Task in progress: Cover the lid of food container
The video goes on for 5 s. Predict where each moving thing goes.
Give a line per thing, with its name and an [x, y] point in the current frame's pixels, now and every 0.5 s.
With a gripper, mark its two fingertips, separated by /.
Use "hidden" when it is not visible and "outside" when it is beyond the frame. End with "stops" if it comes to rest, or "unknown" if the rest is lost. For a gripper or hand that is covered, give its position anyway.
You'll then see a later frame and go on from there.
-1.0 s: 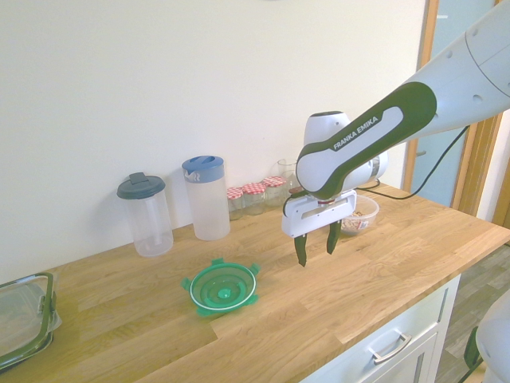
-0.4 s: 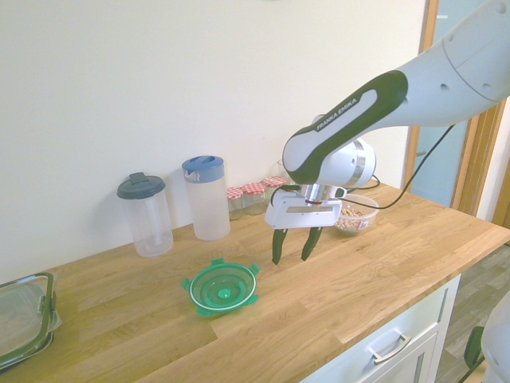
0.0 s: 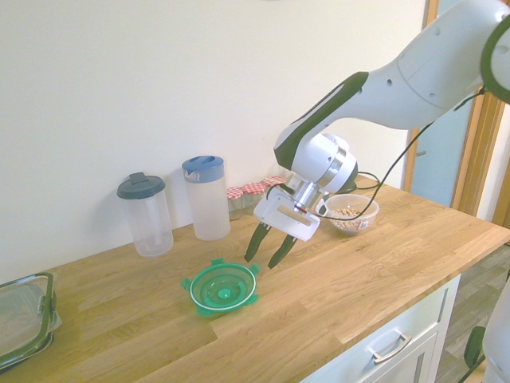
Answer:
round green container lid: [223, 288] [223, 288] [223, 288] [223, 288] [222, 288] [216, 290] [218, 295] [228, 291] [267, 255] [328, 204] [350, 175]
robot gripper: [246, 261]/[270, 268] [239, 268]/[260, 278] [234, 271]/[254, 283] [230, 275]/[250, 286] [226, 278]/[245, 290] [231, 284]/[242, 290] [239, 287]/[245, 290] [250, 281]/[255, 284] [284, 240]/[290, 241] [337, 182]/[342, 181] [353, 156]/[357, 155]

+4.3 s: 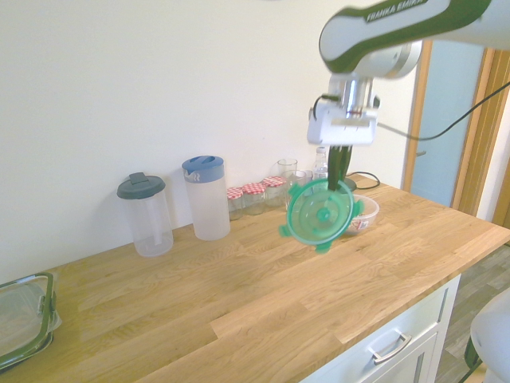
round green container lid: [320, 213] [343, 185] [365, 157] [383, 138] [380, 158] [375, 171] [367, 182] [361, 187] [356, 192] [355, 194] [351, 199]
robot gripper: [331, 191]/[337, 190] [348, 165]/[352, 163] [364, 139]/[367, 137] [375, 125]/[377, 122] [368, 152]/[369, 147] [361, 167]/[362, 162] [353, 178]/[354, 173] [347, 184]/[347, 179] [341, 189]/[342, 185] [339, 193]/[340, 188] [335, 199]/[336, 194]

